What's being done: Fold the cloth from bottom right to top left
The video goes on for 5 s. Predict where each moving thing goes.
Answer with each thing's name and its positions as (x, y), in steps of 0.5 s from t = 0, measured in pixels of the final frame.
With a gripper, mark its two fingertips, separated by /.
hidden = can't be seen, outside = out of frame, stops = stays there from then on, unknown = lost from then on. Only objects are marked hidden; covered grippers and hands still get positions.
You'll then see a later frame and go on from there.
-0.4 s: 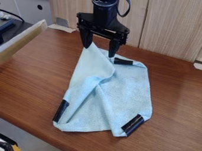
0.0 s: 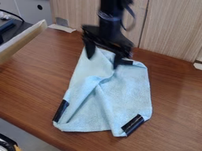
light blue cloth: (105, 92) (105, 92) (105, 92) (105, 92) (105, 93) (104, 91) (101, 86) (99, 78) (97, 76) (95, 76) (96, 78)
black robot gripper: (89, 59)/(115, 69) (98, 78)/(120, 90) (107, 98)/(125, 111) (117, 117)/(131, 133) (122, 127)/(129, 134) (123, 116)/(128, 119) (121, 89)/(126, 92) (104, 68)/(108, 70) (89, 67)/(93, 68) (84, 70)/(92, 72) (74, 69)/(93, 73)

